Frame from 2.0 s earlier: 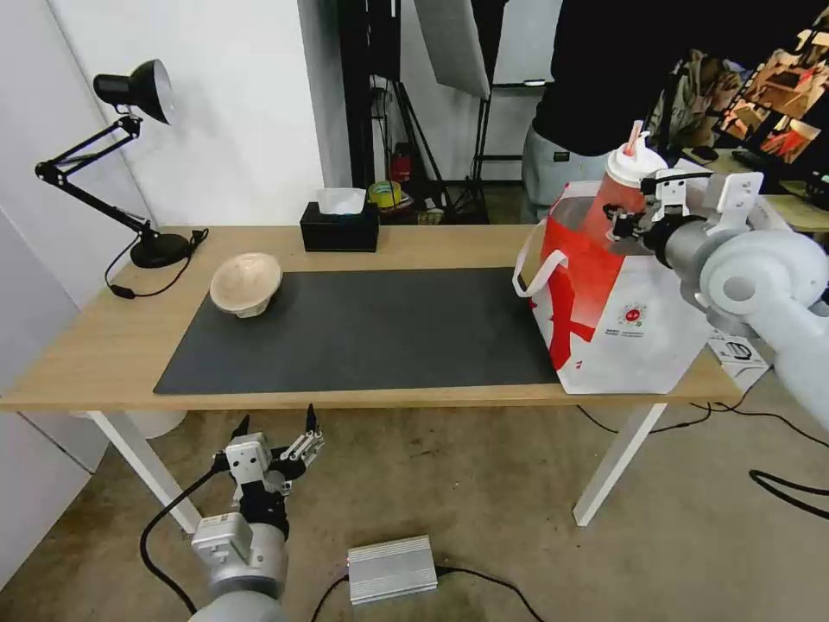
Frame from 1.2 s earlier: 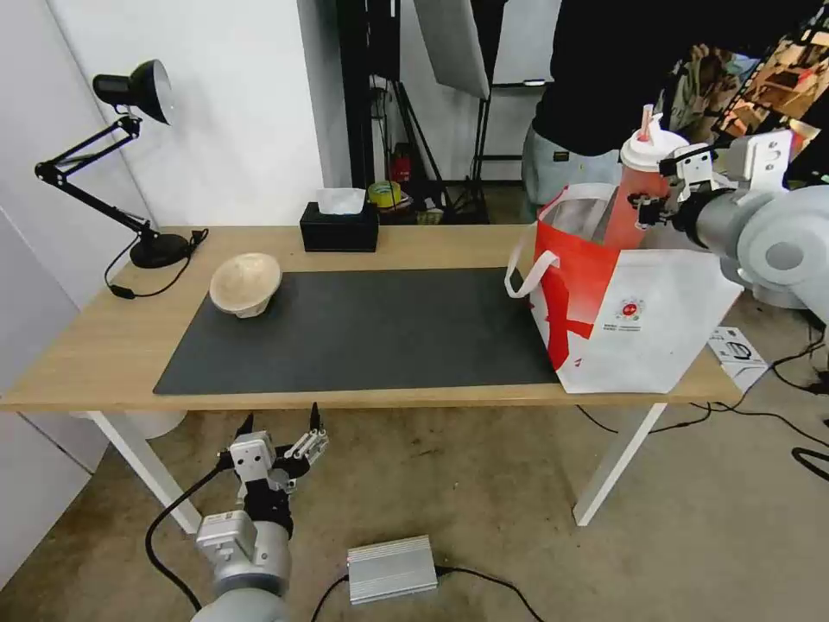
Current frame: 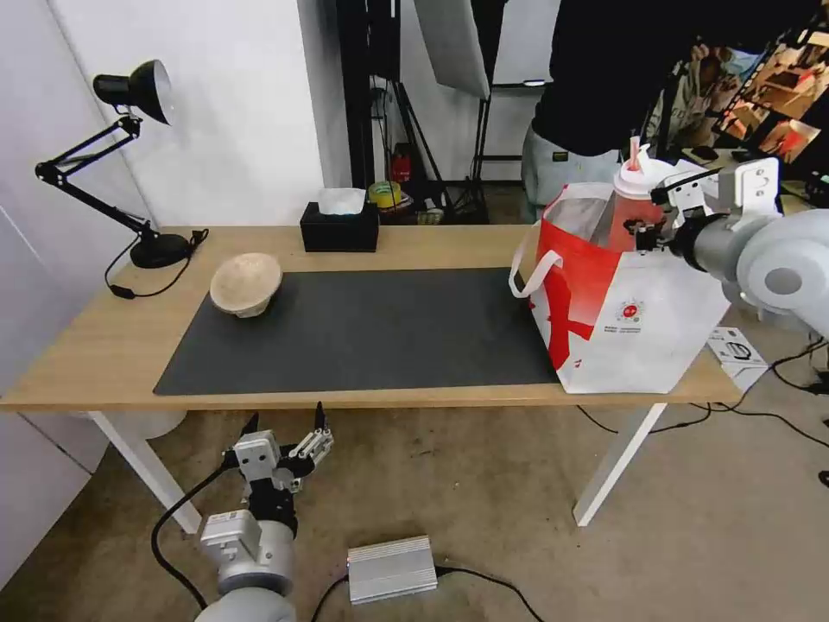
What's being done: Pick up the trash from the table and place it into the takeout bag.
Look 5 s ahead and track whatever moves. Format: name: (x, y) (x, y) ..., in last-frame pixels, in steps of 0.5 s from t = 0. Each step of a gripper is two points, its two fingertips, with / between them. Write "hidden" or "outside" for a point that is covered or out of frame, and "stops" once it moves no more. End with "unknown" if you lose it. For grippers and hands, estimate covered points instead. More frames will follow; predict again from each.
red drink cup with white lid and straw: (633, 216) (623, 209) (613, 212) (617, 211) (642, 198) (614, 235) hidden hidden hidden hidden hidden
robot's left gripper: (255, 418)/(321, 405) (258, 416)/(324, 403) (258, 415)/(324, 402) (261, 416)/(326, 403) (261, 414)/(326, 402) (264, 412)/(329, 401) (268, 411)/(332, 399) (263, 409)/(328, 398) (250, 415)/(316, 401) (230, 424)/(299, 406) (224, 425)/(293, 406)
robot's right gripper: (629, 223)/(628, 224) (647, 209)/(612, 217) (667, 206)/(602, 221) (675, 204)/(609, 220) (704, 187)/(633, 205) (733, 180)/(658, 198) (736, 180)/(660, 199) (711, 172)/(636, 188) (696, 103)/(615, 101) (618, 182)/(544, 182) (579, 291)/(508, 297)

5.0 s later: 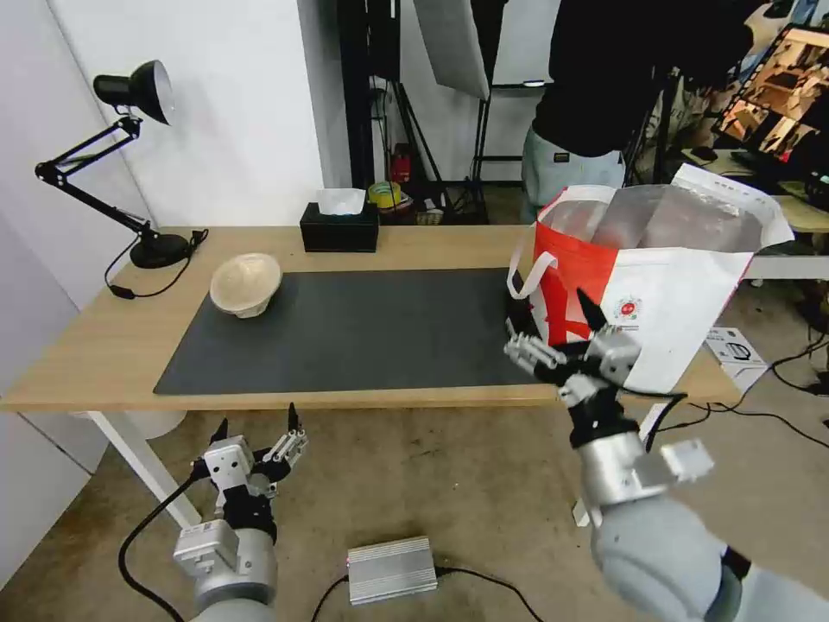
robot's left gripper: (224, 425)/(293, 406) (225, 428)/(294, 409) (227, 427)/(297, 409) (228, 426)/(297, 409) (231, 426)/(299, 409) (232, 424)/(300, 407) (217, 408)/(285, 389) (200, 395)/(249, 356) (206, 350)/(230, 299) (210, 340)/(230, 285) (205, 343)/(231, 291)
robot's right gripper: (579, 291)/(508, 297) (576, 357)/(505, 364) (586, 406)/(515, 410) (591, 421)/(520, 423) (592, 405)/(521, 407) stops

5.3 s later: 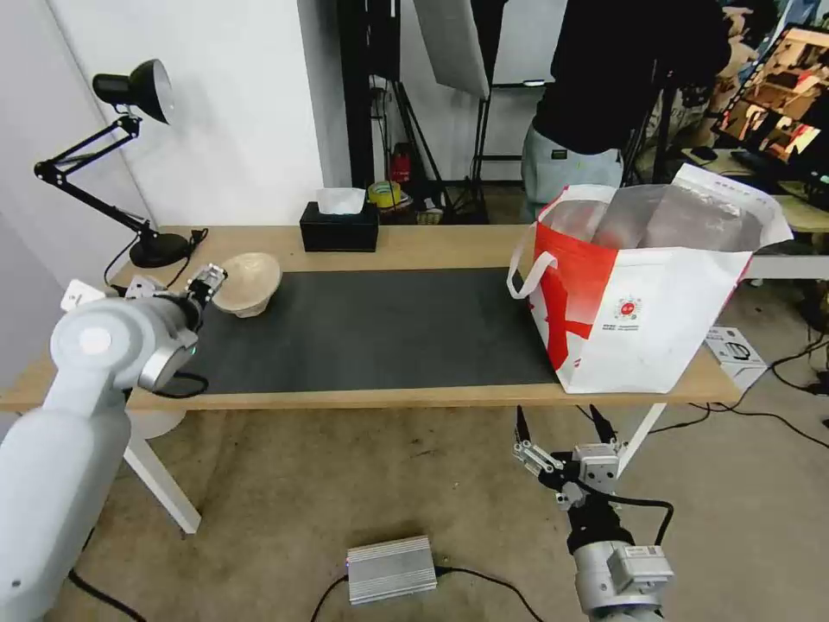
robot's left gripper: (200, 324)/(225, 273) (200, 316)/(223, 266) (214, 317)/(235, 270) (223, 317)/(244, 272) (226, 318)/(245, 273) (228, 317)/(247, 274) (229, 319)/(249, 276) (230, 320)/(249, 278) (232, 322)/(251, 281) (242, 316)/(255, 290) (247, 306)/(250, 301)

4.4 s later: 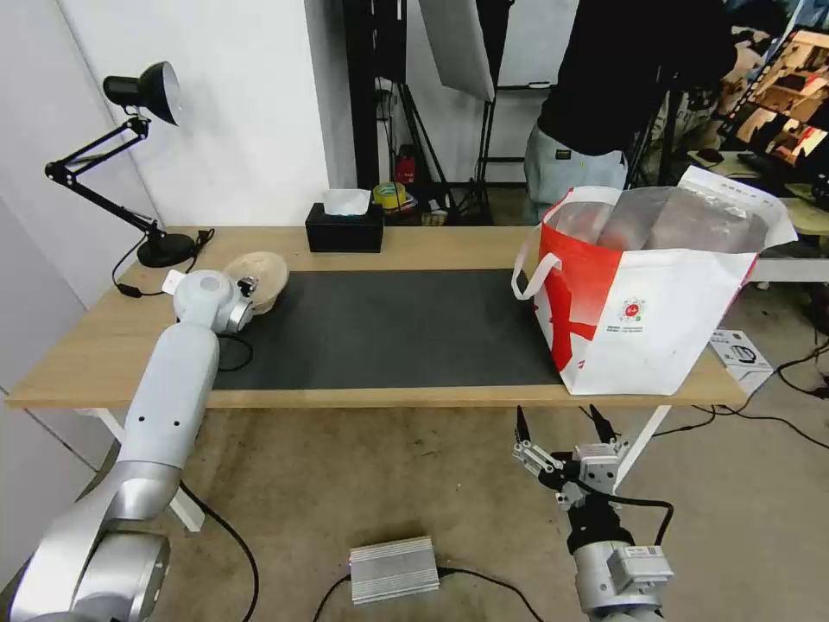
beige paper bowl: (254, 283) (253, 284) (251, 285) (250, 288) (264, 238) (331, 153) (416, 98) (481, 102) (533, 124) (561, 129) (589, 134)
robot's left gripper: (239, 320)/(255, 287) (246, 308)/(251, 299) (249, 307)/(250, 304) (236, 310)/(237, 308) (237, 264)/(238, 262) (317, 167)/(318, 166) (387, 124)/(388, 123) (457, 132)/(459, 130) (498, 160)/(499, 159) (520, 200)/(521, 199) (548, 186)/(550, 186)

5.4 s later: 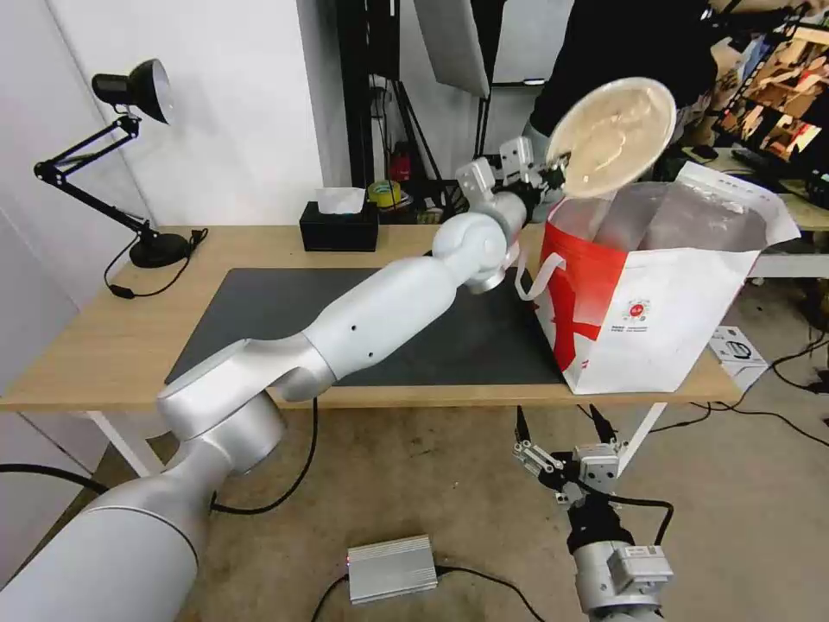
beige paper bowl: (611, 139) (620, 169) (625, 195) (622, 215) (620, 243) hidden hidden hidden hidden hidden hidden
robot's left gripper: (566, 158)/(567, 157) (576, 159)/(578, 158) (582, 207)/(583, 206) (579, 213)/(580, 213) (570, 204)/(590, 203) (553, 196)/(604, 192) (502, 161)/(556, 152) (315, 212)/(362, 204) (247, 276)/(300, 274) (213, 364)/(280, 362) (222, 419)/(295, 417)

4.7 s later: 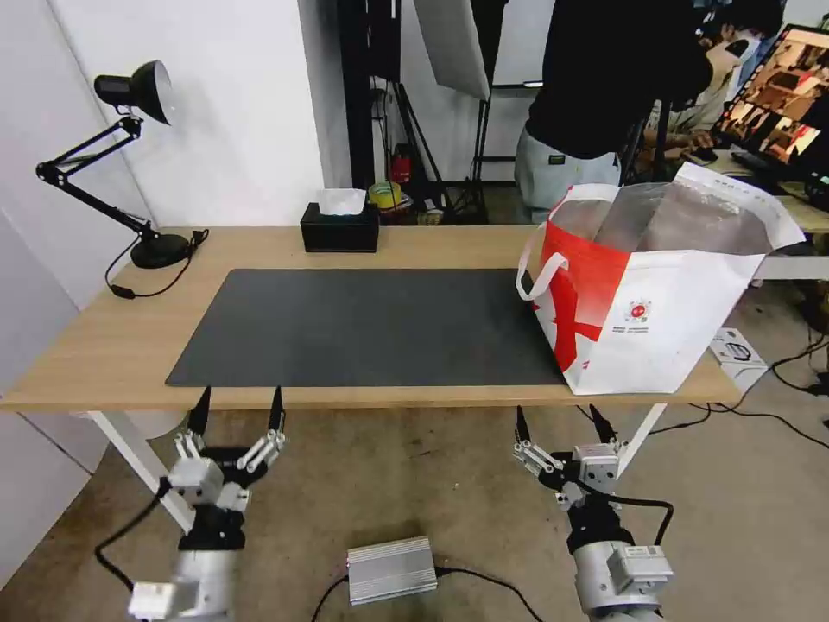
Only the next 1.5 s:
robot's left gripper: (207, 391)/(279, 390) (232, 428)/(303, 425) stops

